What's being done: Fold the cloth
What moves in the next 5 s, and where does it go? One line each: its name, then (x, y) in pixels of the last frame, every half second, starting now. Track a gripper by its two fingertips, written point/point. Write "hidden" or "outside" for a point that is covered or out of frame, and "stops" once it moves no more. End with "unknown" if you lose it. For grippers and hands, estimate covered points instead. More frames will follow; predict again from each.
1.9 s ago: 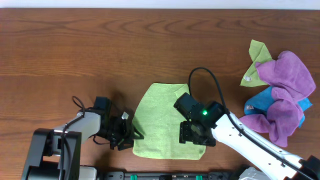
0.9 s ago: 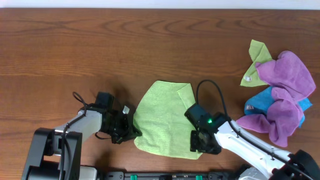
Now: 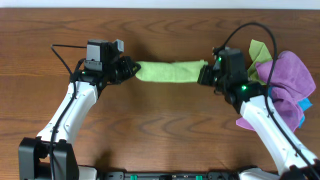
light green cloth: (171, 72) (169, 72) (167, 72) (168, 87) (165, 91) (162, 80) (163, 73) (165, 71) stops
robot's left gripper: (140, 67)/(140, 67) (137, 28)/(137, 28) (132, 52)/(132, 52) (137, 107)/(137, 106) (138, 112)/(138, 112) (132, 91)/(132, 91) (129, 71)/(129, 71) (130, 70)/(131, 70) (135, 55)/(137, 54) (146, 64)/(147, 64) (145, 66)/(146, 66)
robot's right gripper: (201, 72)/(201, 72) (199, 34)/(199, 34) (205, 54)/(205, 54) (204, 97)/(204, 97) (200, 107)/(200, 107) (197, 84)/(197, 84) (198, 64)/(198, 64) (189, 64)/(203, 65) (188, 52)/(210, 54) (190, 49)/(206, 51) (188, 47)/(202, 49)

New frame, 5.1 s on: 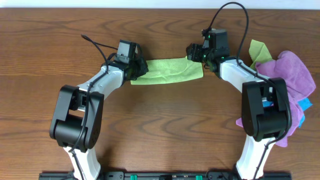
robot's right gripper: (187, 49)/(201, 51) (184, 59)/(197, 61) (194, 62)/(210, 62) (182, 52)/(188, 51) (182, 58)/(182, 58) (189, 67)/(189, 67) (203, 73)/(203, 73) (188, 48)/(188, 48) (181, 56)/(181, 56) (189, 63)/(189, 63) (199, 73)/(199, 73)

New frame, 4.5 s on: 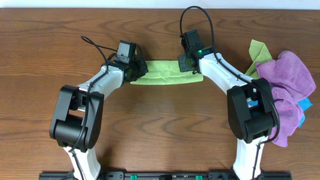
robot's right gripper: (189, 63)/(189, 63) (199, 73)/(199, 73) (201, 68)/(201, 68) (186, 56)/(186, 56) (187, 63)/(187, 63) (200, 72)/(200, 72) (207, 75)/(210, 75) (198, 63)/(208, 68) (193, 62)/(203, 66) (194, 64)/(204, 68) (193, 66)/(204, 70)

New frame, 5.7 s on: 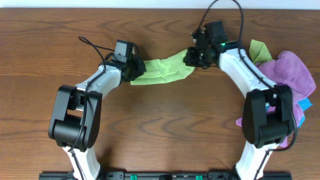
light green cloth: (163, 69) (156, 72) (148, 75) (141, 77) (143, 75) (143, 75) (143, 75) (144, 75) (146, 72) (144, 66) (112, 36)
robot's left gripper: (144, 68)/(144, 67) (144, 68)/(144, 67) (122, 59)/(123, 58) (115, 57)/(116, 57) (97, 65)/(109, 57) (107, 81)/(123, 67) (128, 97)/(142, 83) (136, 94)/(148, 80) (134, 84)/(145, 74) (139, 77)/(139, 76) (108, 25)/(108, 25)
robot's right gripper: (185, 60)/(185, 60) (152, 59)/(152, 59) (141, 67)/(141, 67) (120, 85)/(133, 78) (135, 68)/(155, 60) (190, 88)/(215, 79) (210, 121)/(235, 119) stops

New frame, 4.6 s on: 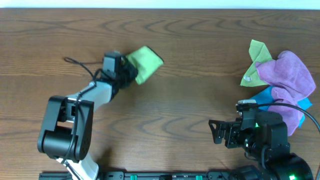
light green cloth: (143, 64) (105, 28) (90, 30) (92, 36) (94, 42) stops
robot's left gripper: (137, 68)/(137, 68) (100, 24)/(100, 23) (91, 25)/(92, 25) (94, 40)/(94, 40) (91, 54)/(98, 45) (76, 49)/(90, 32) (70, 53)/(88, 38) (67, 64)/(88, 49) (52, 90)/(79, 77) (45, 117)/(75, 104) (59, 117)/(85, 107)

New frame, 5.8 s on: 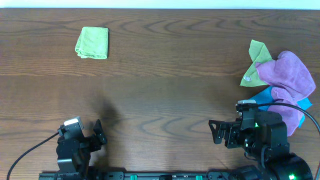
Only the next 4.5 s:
robot's left gripper: (74, 128)/(98, 121) (78, 129)/(102, 125) (78, 129)/(103, 128) stops
robot's right gripper: (210, 122)/(235, 120) (210, 122)/(235, 120) (210, 122)/(235, 120) (210, 122)/(235, 120) (211, 121)/(236, 120) (222, 122)/(248, 120) (226, 124)/(253, 123) (226, 125)/(253, 126) stops

